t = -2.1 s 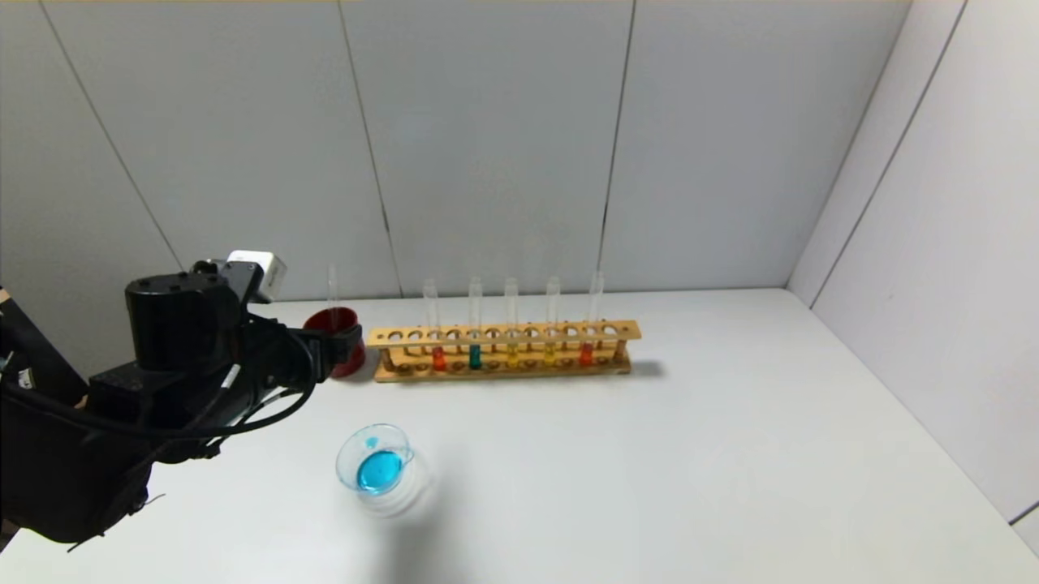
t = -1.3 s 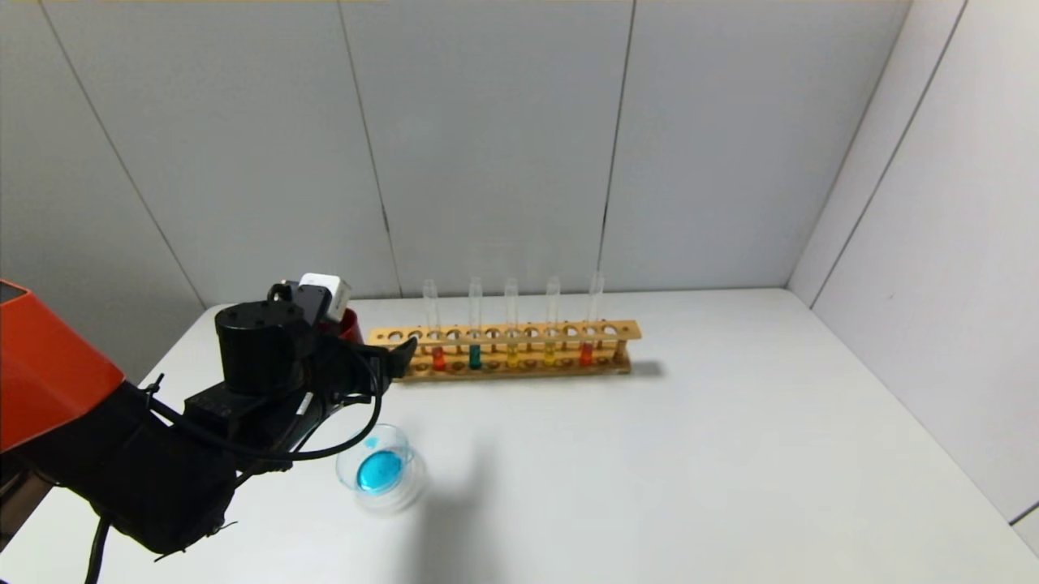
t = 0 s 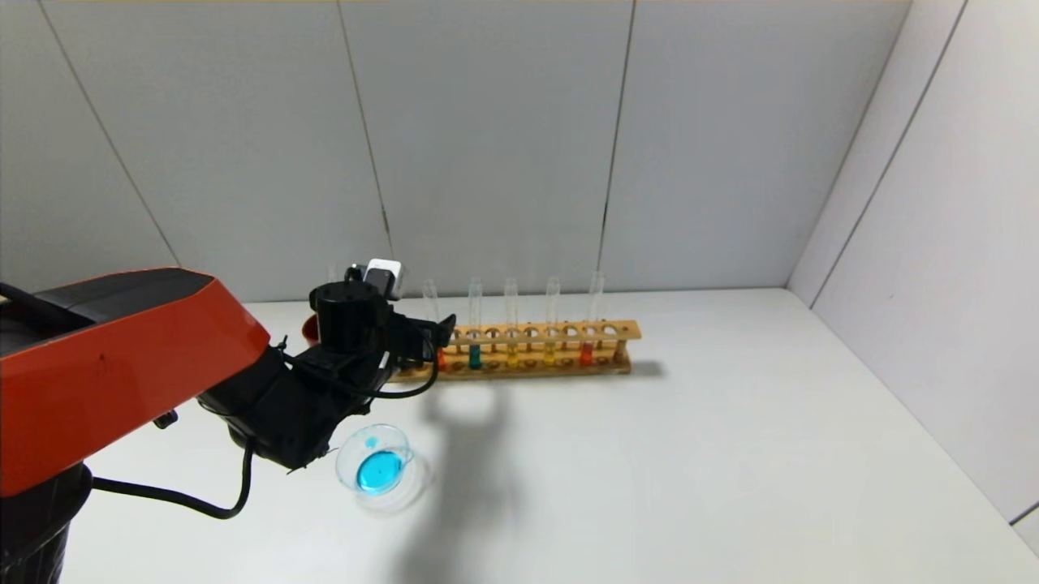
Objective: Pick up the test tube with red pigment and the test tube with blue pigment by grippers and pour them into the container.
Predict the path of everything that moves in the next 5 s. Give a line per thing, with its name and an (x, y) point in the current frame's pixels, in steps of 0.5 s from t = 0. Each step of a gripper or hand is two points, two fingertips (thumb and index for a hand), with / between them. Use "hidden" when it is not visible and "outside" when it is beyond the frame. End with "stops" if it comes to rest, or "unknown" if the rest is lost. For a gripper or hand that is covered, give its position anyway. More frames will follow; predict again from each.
test tube with red liquid: (435, 324) (435, 324) (434, 319) (421, 277) (406, 237) (373, 230) (352, 266) (343, 309) (336, 346) (329, 364) (322, 383)
robot's left gripper: (396, 312)/(453, 319) (425, 317)/(442, 319) (430, 317)/(439, 318) (426, 285)/(435, 287) (407, 228)/(417, 230) (371, 219)/(381, 222) (354, 257)/(363, 263) (360, 301)/(366, 310) (347, 342)/(352, 352) (348, 365)/(351, 377) (329, 376)/(331, 388)

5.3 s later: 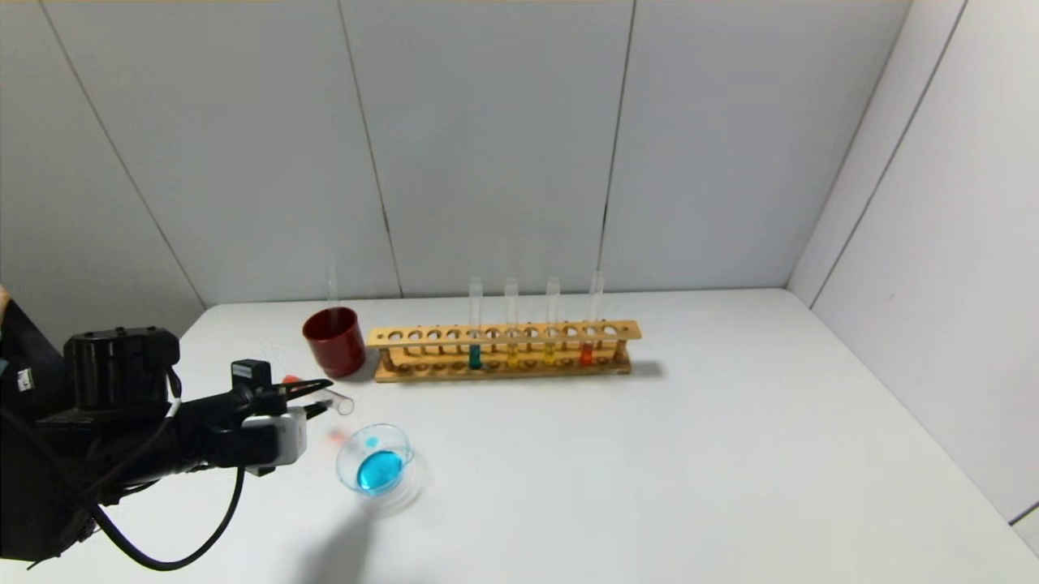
test tube with red liquid: (318, 393) (325, 390) (339, 387) (354, 387) (364, 385) (363, 382) (357, 379) (350, 380) (344, 381) (342, 379) (334, 371)
robot's left gripper: (328, 392)/(329, 404) (336, 392)/(336, 403) (347, 387)/(346, 398) (365, 387)/(364, 399) (372, 382)/(371, 393) (373, 383)/(371, 394) (367, 380)/(365, 390) (358, 381)/(356, 391) (353, 382)/(351, 392) (351, 381)/(349, 390) (344, 374)/(343, 383)

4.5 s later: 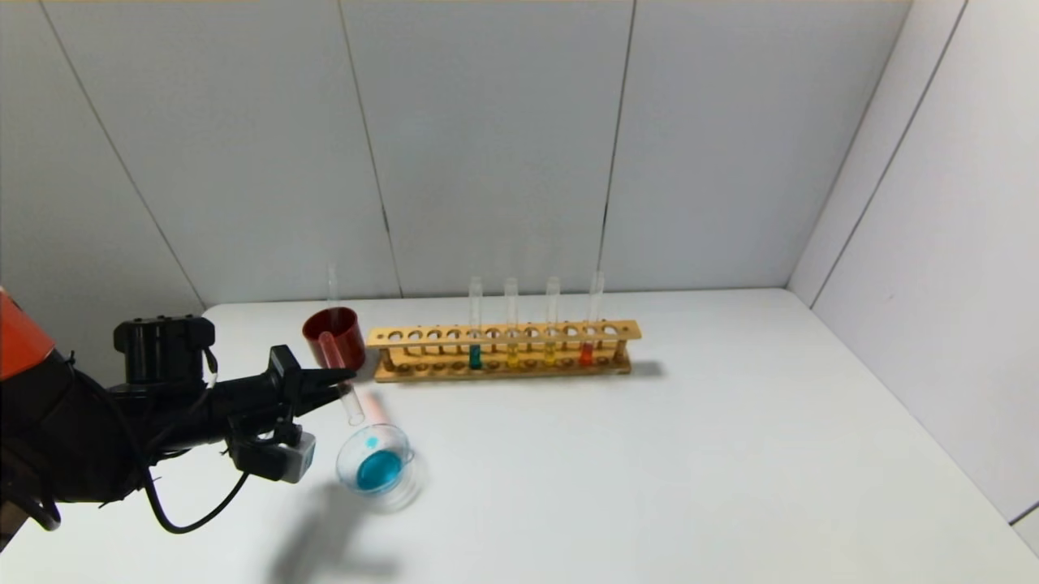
test tube with red liquid: (343, 380) (335, 372) (337, 361) (338, 359) (339, 359) (339, 358) (339, 348) (339, 337) (335, 316) (332, 305) (337, 304)
robot's left gripper: (352, 381)/(350, 390) (344, 374)/(343, 383) (346, 368)/(344, 376) (348, 363)/(346, 371) (349, 364)/(347, 371) (348, 363)/(346, 370) (348, 355)/(346, 362) (348, 348)/(346, 354) (345, 327)/(343, 332) (343, 316)/(341, 321) (340, 316)/(338, 321)

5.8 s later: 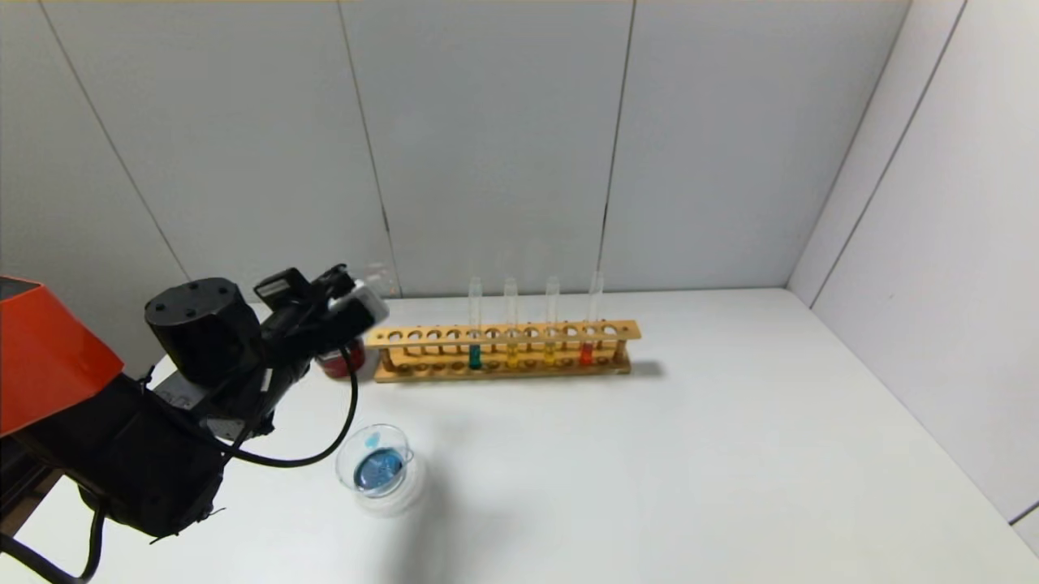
test tube with red liquid: (346, 302) (304, 300) (287, 297) (298, 294) (300, 296) (311, 312) (320, 328) (324, 336) stops
robot's left gripper: (349, 280)/(356, 290) (271, 266)/(285, 267) (275, 279)/(288, 277) (294, 266)/(306, 264) (292, 267)/(303, 265) (301, 281)/(311, 279) (304, 292)/(314, 289) (304, 293)/(317, 289) (281, 290)/(334, 277) (247, 243)/(323, 230) (127, 191)/(237, 173)

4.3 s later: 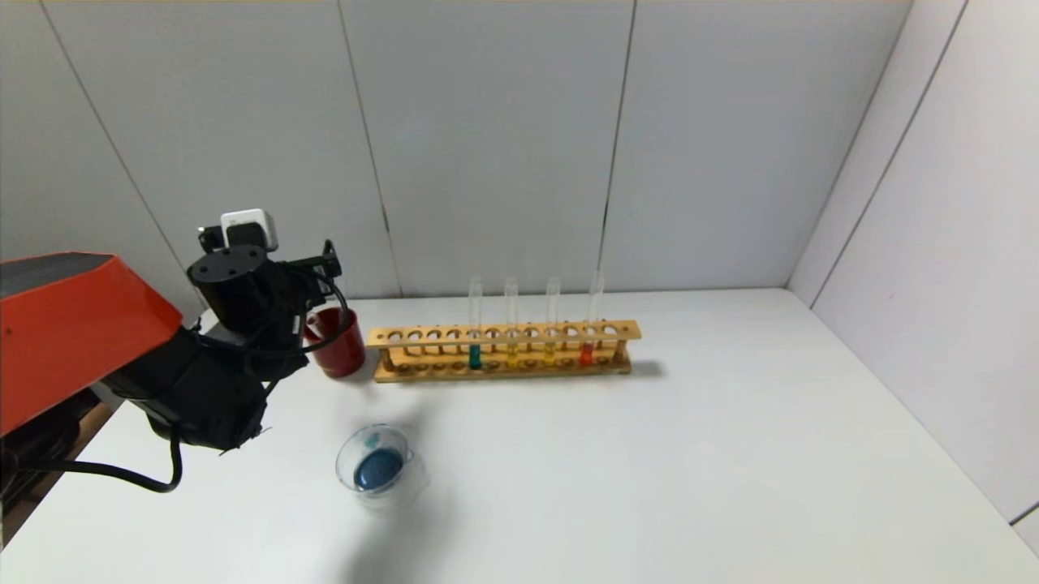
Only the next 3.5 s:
human hand: outside outside outside outside (67, 372)/(77, 381) (92, 378)/(107, 386) (107, 389)/(119, 400) (128, 406)/(140, 415)
robot's left gripper: (260, 267)/(332, 252) (187, 203)/(281, 187) outside/(117, 192) outside outside outside outside outside

